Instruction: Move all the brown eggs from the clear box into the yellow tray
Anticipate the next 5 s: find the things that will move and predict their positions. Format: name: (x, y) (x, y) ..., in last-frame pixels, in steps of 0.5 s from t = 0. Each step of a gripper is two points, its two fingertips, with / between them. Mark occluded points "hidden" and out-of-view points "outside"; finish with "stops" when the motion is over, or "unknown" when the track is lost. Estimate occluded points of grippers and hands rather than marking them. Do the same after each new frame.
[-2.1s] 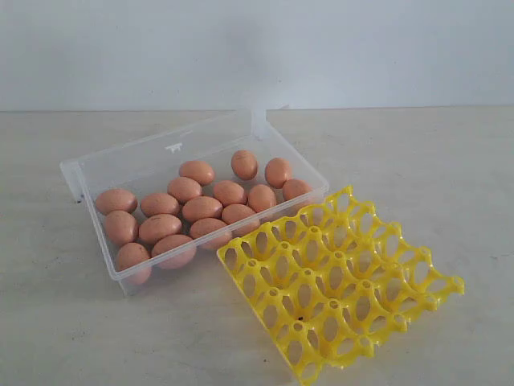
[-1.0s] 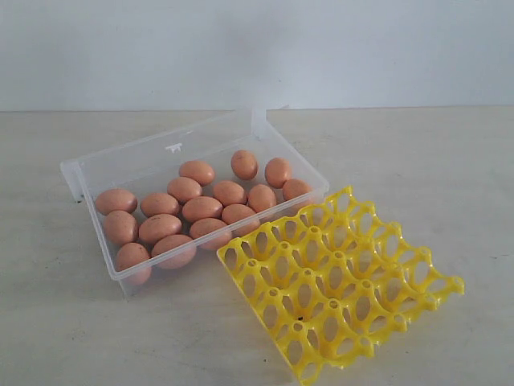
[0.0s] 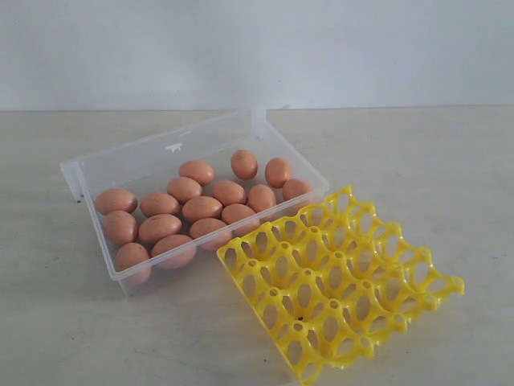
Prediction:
brown egg: (230, 194) (230, 194) (230, 194) (230, 194) (230, 194) (227, 177) (217, 131) hidden (417, 100) (358, 183) (351, 180)
robot's right gripper: outside (413, 124)/(413, 124) (253, 146)/(259, 142) (205, 176)/(225, 147) (216, 204)/(233, 174) (218, 209)/(232, 186) (205, 171)/(227, 153) (229, 86)/(266, 88) (409, 93)/(421, 99) (335, 190)/(349, 186) (329, 179)/(347, 171)

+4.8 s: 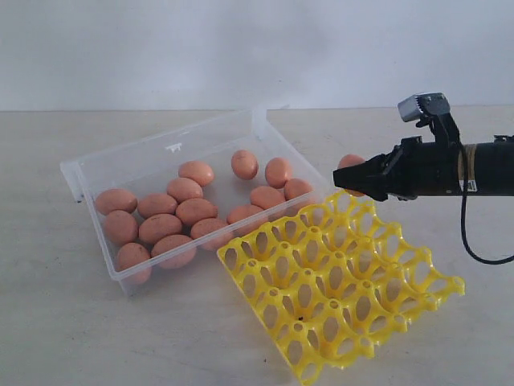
brown egg: (353, 175) (348, 187) (346, 200) stops
brown egg: (196, 211) (196, 211) (196, 211) (196, 211) (196, 211) (196, 211) (197, 210) (196, 209) (194, 208) (194, 200) (194, 196)
brown egg: (211, 233) (211, 233) (211, 233) (211, 233) (211, 233) (211, 233) (211, 233) (219, 230) (223, 228) stops
robot's right gripper: (333, 181)/(350, 174) (328, 191)/(346, 183) (328, 188)/(348, 180) (333, 137)/(357, 129) outside (225, 153)/(225, 153) (159, 221)/(168, 184) (185, 225)/(192, 188) (185, 228)/(198, 196) (183, 230)/(197, 206) (144, 131)/(174, 118)

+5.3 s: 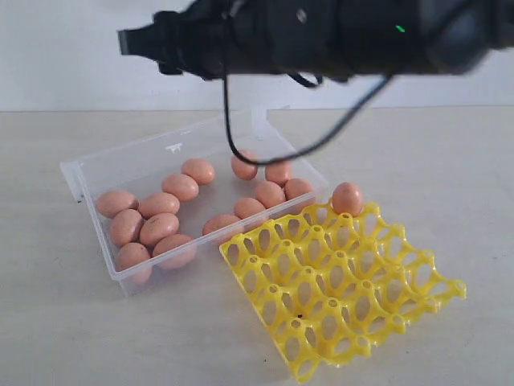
brown egg: hidden (492, 37) (443, 108) (371, 207) (369, 211) (373, 211) (370, 217) stops
robot's right gripper: (148, 42)/(189, 41) outside (414, 141)/(426, 145) (349, 212)/(363, 209) (351, 217)/(370, 209) (354, 214)/(373, 206) (352, 208)/(374, 202) (375, 115)/(379, 115) outside (384, 85)/(384, 85) (175, 187)/(179, 184)

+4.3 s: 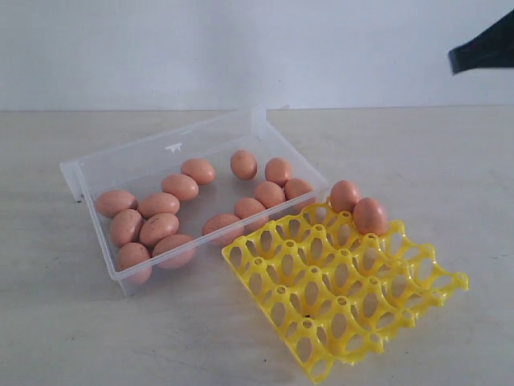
brown egg: (270, 196) (270, 196) (270, 196) (270, 196) (271, 200) (269, 200) (328, 161) (459, 113) (424, 183) (407, 233) (411, 220)
brown egg: (251, 212) (251, 212) (251, 212) (251, 212) (241, 219) stops
brown egg: (223, 228) (223, 228) (223, 228) (223, 228) (212, 232) stops
robot's right gripper: outside (219, 86)/(219, 86) (171, 205)/(195, 181) (242, 181)/(271, 163) (250, 206)/(280, 194) (248, 208)/(276, 197) (191, 128)/(226, 120) (426, 116)/(467, 118) (411, 185)/(426, 185) (393, 240)/(414, 236) (402, 220)/(426, 215)

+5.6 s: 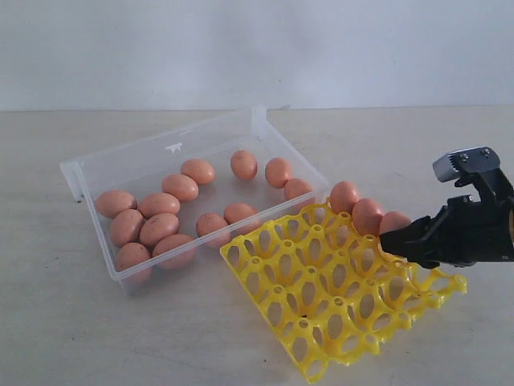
brown egg: (242, 218) (242, 218) (242, 218) (242, 218) (242, 218) (242, 218) (246, 215) (253, 213) (244, 203) (187, 142) (296, 166)
robot's right gripper: (383, 242)/(406, 233) (381, 236)/(411, 227) (389, 189)/(423, 180) outside (296, 90)/(296, 90) (183, 159)/(202, 148) (219, 199)/(248, 177) (232, 225)/(260, 206) (235, 225)/(261, 209) (156, 148)/(188, 135) (361, 145)/(398, 143)

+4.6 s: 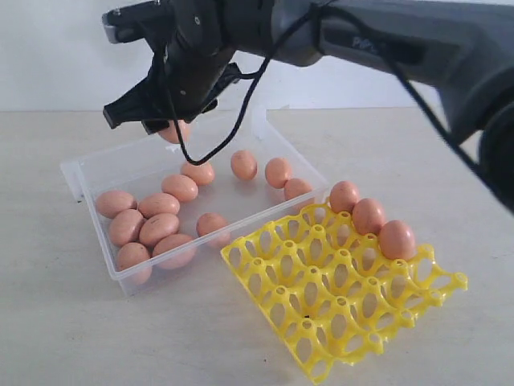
brown egg: (173, 127) (315, 172) (457, 217) (436, 256) (433, 253) (428, 257) (433, 268) stops
robot's right gripper: (149, 134)/(181, 121) (417, 130)/(453, 131) (445, 195)/(458, 202) (416, 241)/(440, 233) (408, 246)/(432, 238) (397, 249)/(421, 240) (397, 247)/(421, 239) (398, 231)/(425, 232) (434, 88)/(450, 92) outside (394, 3)/(394, 3)

